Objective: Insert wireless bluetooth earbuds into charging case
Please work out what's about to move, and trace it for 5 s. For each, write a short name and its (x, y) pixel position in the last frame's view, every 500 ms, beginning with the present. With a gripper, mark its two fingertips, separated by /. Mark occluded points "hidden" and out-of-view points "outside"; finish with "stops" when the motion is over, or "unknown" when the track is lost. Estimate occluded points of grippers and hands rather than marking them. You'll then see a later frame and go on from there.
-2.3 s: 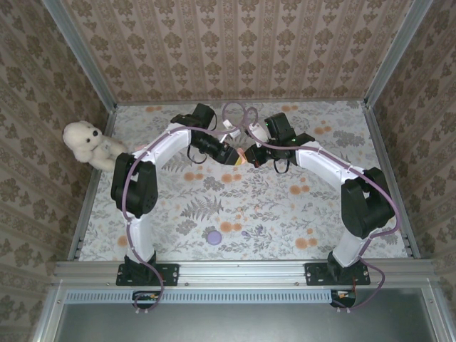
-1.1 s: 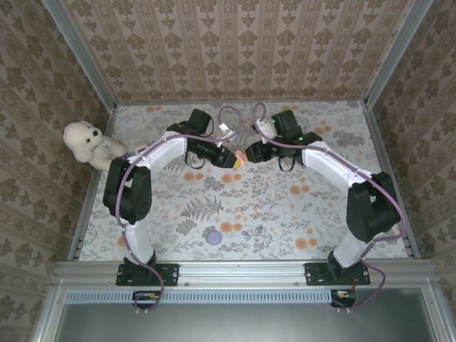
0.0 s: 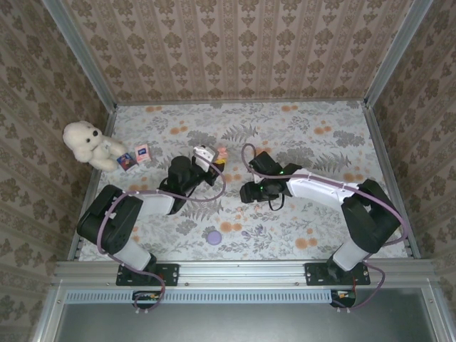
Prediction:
pink charging case: (222, 153) (217, 149) (213, 146) (211, 145) (210, 138) (209, 135) (208, 134) (207, 134) (208, 134) (209, 135) (218, 135)
robot's left gripper: (222, 154)/(225, 157) (217, 146)/(220, 148) (213, 147)/(217, 150) (211, 146)/(215, 148) (210, 139)/(215, 141) (210, 136)/(214, 139) (208, 135)/(213, 138) (208, 135)/(212, 137) (208, 135)/(212, 137) (210, 136)/(214, 138) (217, 136)/(221, 139)
robot's right gripper: (243, 196)/(256, 194) (237, 204)/(248, 201) (234, 204)/(244, 201) (233, 201)/(243, 199) (237, 206)/(245, 204) (234, 208)/(242, 205) (235, 210)/(243, 207) (235, 210)/(242, 207) (237, 210)/(241, 208) (241, 203)/(244, 202) (252, 168)/(255, 168)

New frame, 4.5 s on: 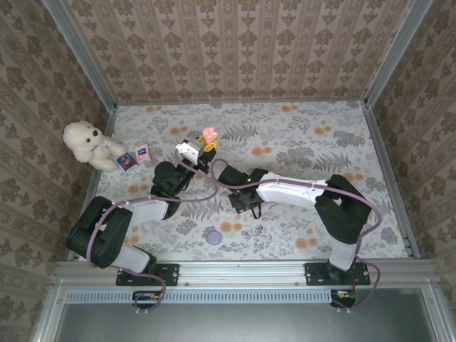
pink charging case: (209, 135) (218, 135) (229, 135) (237, 133) (241, 134) (242, 135) (243, 135) (243, 136) (243, 136) (241, 135) (229, 135)
pink earbud: hidden hidden hidden (239, 132) (240, 131) (241, 132) (241, 134) (242, 136) (241, 137) (238, 138) (227, 137)
robot's left gripper: (210, 136)/(214, 138) (217, 136)/(221, 139) (230, 135)/(233, 139) (240, 134)/(243, 138) (242, 134)/(245, 139) (244, 137)/(247, 141) (245, 137)/(247, 141) (245, 137)/(248, 142) (245, 138)/(248, 142) (244, 136)/(246, 140) (225, 134)/(228, 137)
robot's right gripper: (241, 203)/(244, 201) (252, 168)/(256, 167) (250, 129)/(254, 128) (241, 129)/(244, 127) (241, 130)/(244, 128) (243, 128)/(247, 126) (243, 132)/(246, 130) (242, 136)/(245, 135) (243, 138)/(248, 134) (248, 137)/(261, 131) (258, 167)/(274, 169)

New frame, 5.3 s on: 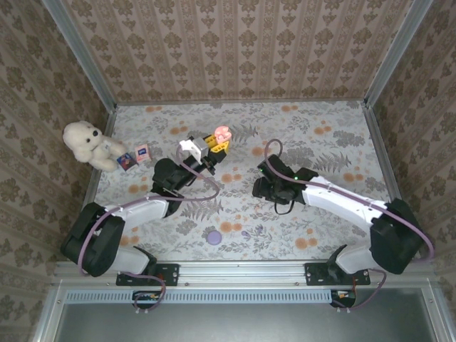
robot's right gripper: (257, 190)/(271, 193) (257, 204)/(268, 206) (250, 204)/(260, 206) (247, 201)/(260, 202) (245, 200)/(259, 199) (245, 205)/(259, 205) (247, 206)/(259, 206) (249, 206)/(260, 205) (252, 206)/(260, 205) (254, 205)/(257, 205) (252, 200)/(255, 200)

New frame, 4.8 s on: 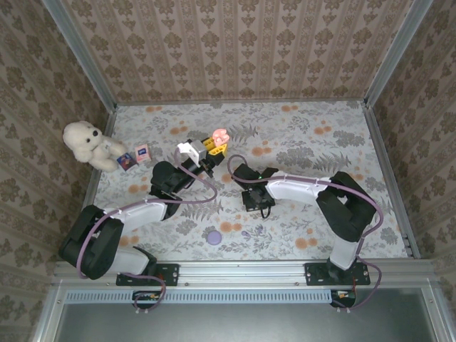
pink charging case: (220, 137) (220, 137) (227, 138) (234, 138) (237, 136) stops
pink earbud: (218, 139) (218, 139) (225, 140) (232, 140) (235, 138) stops
robot's left gripper: (221, 138)/(225, 141) (221, 138)/(225, 141) (223, 139)/(227, 143) (236, 139)/(238, 143) (239, 138)/(242, 142) (240, 135)/(242, 139) (241, 136)/(243, 140) stops
robot's right gripper: (253, 204)/(256, 203) (253, 187)/(256, 187) (267, 148)/(270, 149) (261, 121)/(264, 121) (252, 120)/(254, 119) (246, 125)/(248, 124) (244, 126)/(245, 126) (244, 127)/(245, 127) (245, 130)/(247, 129) (244, 131)/(250, 130) (253, 123)/(265, 123)

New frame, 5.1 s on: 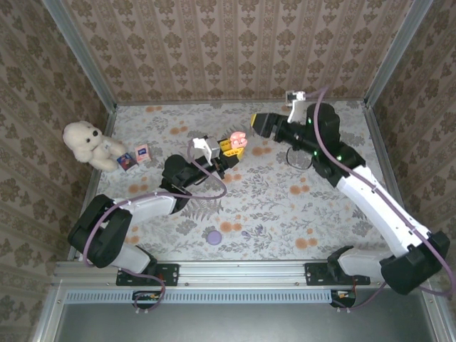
pink charging case: (238, 140) (241, 146) (242, 149) (234, 142) (226, 135) (224, 139) (224, 143) stops
robot's left gripper: (240, 141)/(242, 145) (241, 146)/(244, 150) (245, 149)/(247, 153) (227, 129)/(230, 130) (225, 133)/(227, 131) (224, 146)/(226, 145) (220, 147)/(226, 143) (200, 147)/(207, 141) (180, 142)/(192, 136) (145, 146)/(163, 131) (139, 160)/(154, 141)
robot's right gripper: (253, 116)/(265, 117) (242, 127)/(247, 128) (248, 140)/(252, 140) (259, 153)/(270, 156) (257, 168)/(269, 171) (253, 170)/(266, 173) (249, 172)/(264, 175) (243, 176)/(259, 179) (216, 204)/(235, 201) (205, 228)/(224, 225) (205, 230)/(225, 229)

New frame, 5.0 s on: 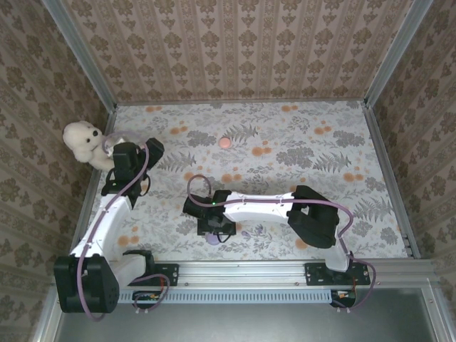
purple charging case: (214, 237) (214, 237) (214, 237) (216, 233) (230, 211) (247, 195) (253, 189) (254, 190) (253, 188) (252, 171) (249, 157)
robot's left gripper: (139, 160)/(154, 142) (140, 164)/(155, 145) (140, 164)/(155, 145) (142, 164)/(158, 146) (156, 162)/(174, 147) (181, 159)/(200, 147) (193, 159)/(213, 149) (194, 159)/(214, 149) (195, 160)/(215, 150) (207, 165)/(225, 160) (224, 163)/(233, 160)
robot's right gripper: (205, 230)/(225, 229) (202, 232)/(222, 234) (204, 236)/(222, 238) (207, 235)/(219, 236) (224, 200)/(235, 202) (244, 186)/(255, 186) (246, 188)/(259, 187) (246, 189)/(260, 189) (247, 188)/(259, 188) (245, 164)/(255, 169) (244, 150)/(252, 159)

